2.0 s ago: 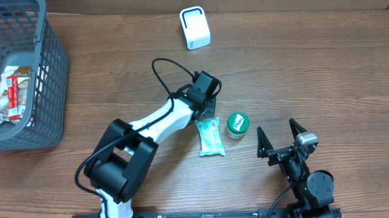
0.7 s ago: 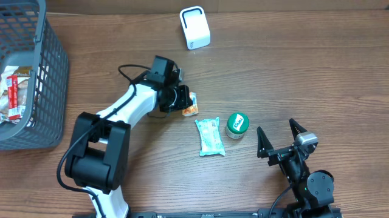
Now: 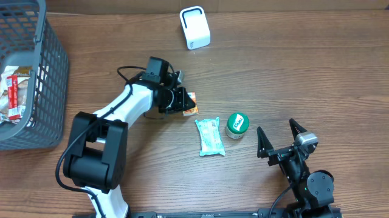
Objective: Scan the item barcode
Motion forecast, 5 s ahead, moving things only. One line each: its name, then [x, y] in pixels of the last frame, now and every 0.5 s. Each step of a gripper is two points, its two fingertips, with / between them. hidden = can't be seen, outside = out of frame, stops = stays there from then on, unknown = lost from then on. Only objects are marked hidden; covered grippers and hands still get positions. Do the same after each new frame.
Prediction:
small orange box: [190, 104] [194, 107] hidden hidden hidden hidden hidden hidden hidden [201, 106] [199, 105]
robot's left gripper: [189, 107]/[194, 106] [195, 108]/[202, 108] [188, 110]/[198, 110] [181, 112]/[190, 113] [182, 113]/[189, 114] [182, 114]/[192, 116] [185, 115]/[186, 115] [188, 111]/[188, 111] [194, 106]/[194, 106] [201, 106]/[202, 106] [198, 108]/[199, 108]

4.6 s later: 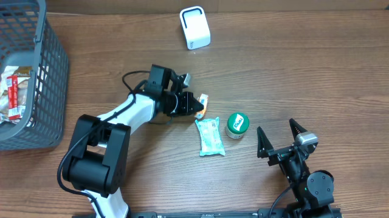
small orange box: [201, 106] [198, 105] [196, 104] [193, 103] hidden hidden hidden hidden [193, 103] stops
robot's left gripper: [201, 108]/[201, 108] [197, 107]/[199, 107] [187, 105]/[195, 102] [179, 101]/[194, 99] [187, 94]/[211, 98] [193, 103]/[194, 103] [187, 99]/[204, 102] [182, 92]/[208, 95] [142, 43]/[178, 44] [63, 30]/[105, 24] outside/[22, 27]

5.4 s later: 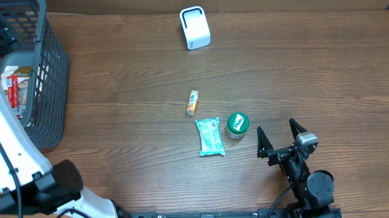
snack pouch with red label: [18, 95] [18, 95] [18, 95] [18, 95] [18, 95] [19, 95] [21, 95] [25, 77] [31, 55] [79, 56] [123, 78]
robot's left gripper: outside/[4, 39] outside/[7, 50] outside/[15, 72] outside/[25, 92] [10, 105]/[39, 96] [25, 104]/[37, 101] [29, 102]/[35, 100] [10, 66]/[11, 66] outside [87, 61]/[88, 61] [128, 80]/[129, 80]

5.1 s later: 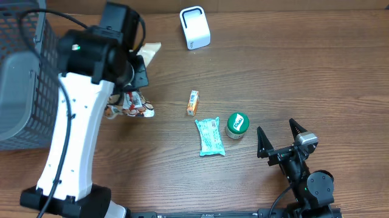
snack pouch with red label: [131, 82] [141, 103] [146, 115] [147, 118] stops
robot's left gripper: [131, 84]/[131, 84] [142, 103]/[143, 103] [149, 118]/[149, 117] [148, 122]/[154, 121] [136, 124]/[165, 119] [109, 72]/[144, 65] [75, 60]/[111, 48] stops

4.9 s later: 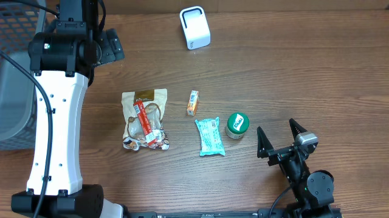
robot's right gripper: [260, 128]/[290, 120] [260, 128]/[290, 120] [260, 128]/[290, 120] [260, 128]/[290, 120] [258, 132]/[286, 124] [272, 123]/[306, 117] [264, 90]/[287, 86] [258, 99]/[265, 99] [230, 114]/[260, 114] [227, 119]/[257, 119] [227, 122]/[255, 122]

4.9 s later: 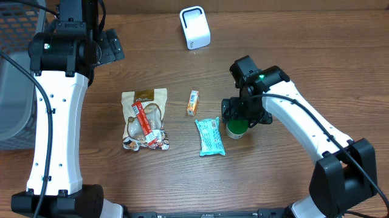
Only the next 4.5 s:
robot's right gripper: [226, 121]/[255, 121] [229, 121]/[259, 120] [229, 124]/[258, 124] [231, 125]/[255, 125] [234, 125]/[254, 123] [231, 126]/[257, 123] stops

